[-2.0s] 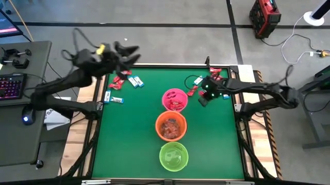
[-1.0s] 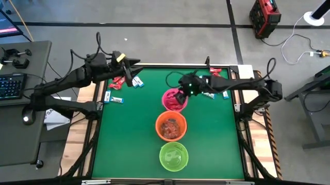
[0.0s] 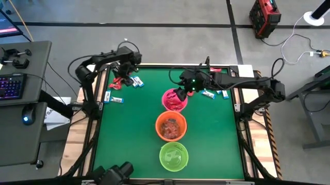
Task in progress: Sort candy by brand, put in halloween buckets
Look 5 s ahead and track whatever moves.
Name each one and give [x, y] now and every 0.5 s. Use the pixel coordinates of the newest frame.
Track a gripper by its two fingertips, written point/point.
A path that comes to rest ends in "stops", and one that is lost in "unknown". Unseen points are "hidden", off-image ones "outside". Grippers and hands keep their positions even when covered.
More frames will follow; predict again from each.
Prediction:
red wrapped candy: [115, 86] [115, 86] [121, 80] [128, 73] [167, 92] [173, 100] [174, 102] stops
robot's left gripper: [116, 79]/[121, 84] [114, 84]/[117, 89] [113, 89]/[114, 90] [129, 81]/[130, 82] [169, 92]/[170, 93] [174, 97]/[176, 101] [157, 83]/[161, 88] [141, 73]/[146, 77] [139, 79]/[144, 83] [139, 74]/[144, 78] [142, 73]/[146, 76]
robot's right gripper: [174, 90]/[178, 85] [175, 92]/[179, 87] [174, 94]/[179, 88] [178, 87]/[183, 81] [185, 79]/[191, 73] [188, 79]/[194, 73] [197, 80]/[205, 79] [193, 86]/[200, 87] [191, 90]/[197, 91] [197, 84]/[198, 84] [182, 82]/[183, 82]

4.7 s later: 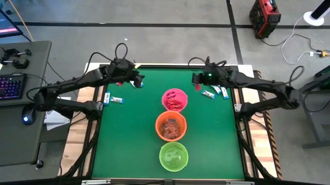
red wrapped candy: [197, 85] [186, 92] [174, 98] [174, 101] stops
red wrapped candy: [121, 81] [121, 81] [121, 81] [121, 81] [121, 81] [121, 81] [122, 81] [123, 83] [138, 88] [156, 93] [172, 98]
robot's left gripper: [139, 73]/[144, 76] [142, 74]/[147, 77] [143, 74]/[147, 76] [145, 69]/[149, 71] [139, 73]/[145, 75] [129, 68]/[135, 71] [122, 76]/[127, 78] [124, 79]/[129, 81] [134, 76]/[134, 76] [172, 91]/[172, 91] [173, 89]/[175, 94]
robot's right gripper: [195, 78]/[196, 78] [175, 89]/[176, 89] [171, 96]/[174, 94] [181, 86]/[186, 83] [191, 81]/[197, 78] [192, 79]/[198, 77] [194, 75]/[200, 75] [194, 75]/[201, 74] [197, 77]/[204, 75] stops

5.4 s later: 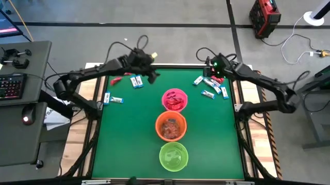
red wrapped candy: [216, 79] [216, 79] [216, 79] [216, 78] [214, 76] [209, 75] [190, 82] [178, 92] [176, 98] stops
robot's left gripper: [156, 70]/[160, 75] [154, 65]/[158, 69] [154, 65]/[158, 69] [154, 65]/[158, 69] [154, 65]/[158, 69] [153, 64]/[157, 67] [154, 62]/[158, 66] [154, 62]/[158, 66] [154, 62]/[158, 66] [154, 62]/[158, 66] [138, 63]/[143, 65]
robot's right gripper: [208, 72]/[216, 72] [211, 79]/[219, 80] [212, 77]/[219, 77] [212, 77]/[218, 77] [213, 78]/[216, 78] [209, 71]/[209, 70] [189, 77]/[189, 77] [178, 92]/[178, 91] [176, 98]/[177, 97] [178, 96]/[181, 90] [200, 80]/[205, 76]

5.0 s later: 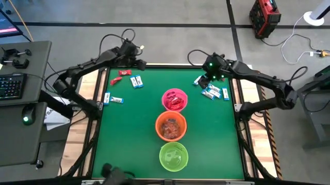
red wrapped candy: [125, 72] [125, 72] [125, 75] hidden [168, 95] [173, 99] [175, 102] stops
robot's left gripper: [138, 63]/[143, 65] [122, 69]/[129, 70] [124, 75]/[129, 78] [127, 71]/[128, 71] [160, 91]/[160, 91] [173, 98]/[174, 102] [166, 74]/[169, 79] [154, 60]/[157, 65] [146, 59]/[150, 64] [143, 56]/[147, 61] [143, 57]/[147, 61]
robot's right gripper: [200, 80]/[205, 76] [197, 78]/[202, 75] [195, 81]/[200, 77] [195, 79]/[201, 75] [196, 76]/[202, 71] [198, 77]/[203, 73] [212, 71]/[219, 71] [216, 69]/[221, 73] [218, 75]/[221, 80] [217, 78]/[220, 83] [222, 73]/[223, 77]

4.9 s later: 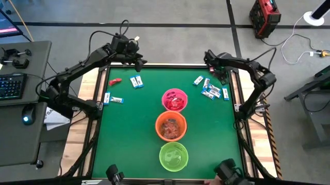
red wrapped candy: [219, 76] [218, 76] [218, 76] [218, 76] [218, 77] [218, 77] hidden hidden hidden [179, 101] [174, 103]
robot's left gripper: [143, 57]/[147, 61] [142, 58]/[146, 62] [142, 59]/[146, 63] [141, 61]/[145, 66] [141, 62]/[145, 66] [142, 61]/[146, 65] [142, 61]/[146, 65] [141, 61]/[145, 65] [141, 61]/[146, 64] [151, 76]/[154, 78] [147, 75]/[150, 78]
robot's right gripper: [220, 74]/[222, 78] [222, 75]/[222, 79] [221, 77]/[222, 80] [221, 72]/[221, 72] [225, 71]/[225, 71] [218, 75]/[220, 79] [214, 74]/[217, 79] [217, 75]/[218, 76] [188, 83]/[189, 83] [177, 102]/[178, 100] [177, 97]/[180, 93]

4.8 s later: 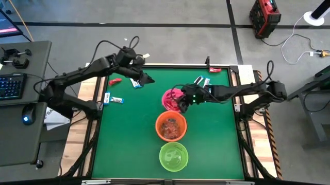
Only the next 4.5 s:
red wrapped candy: [115, 81] [115, 81] [115, 81] [115, 81] [115, 81] [114, 83] [120, 75] [130, 68] hidden [173, 97]
robot's left gripper: [151, 78]/[154, 81] [122, 81]/[128, 84] [113, 81]/[118, 84] [114, 77]/[119, 81] [115, 79]/[119, 82] [115, 82]/[119, 86] [122, 73]/[122, 74] [138, 66]/[139, 66] [162, 79]/[162, 80] [174, 92]/[174, 92]
robot's right gripper: [176, 102]/[179, 98] [179, 90]/[183, 85] [179, 88]/[183, 85] [178, 89]/[182, 85] [178, 88]/[183, 84] [179, 88]/[183, 84] [181, 86]/[186, 82] [192, 81]/[197, 77] [197, 82]/[202, 77] [203, 81]/[209, 77]

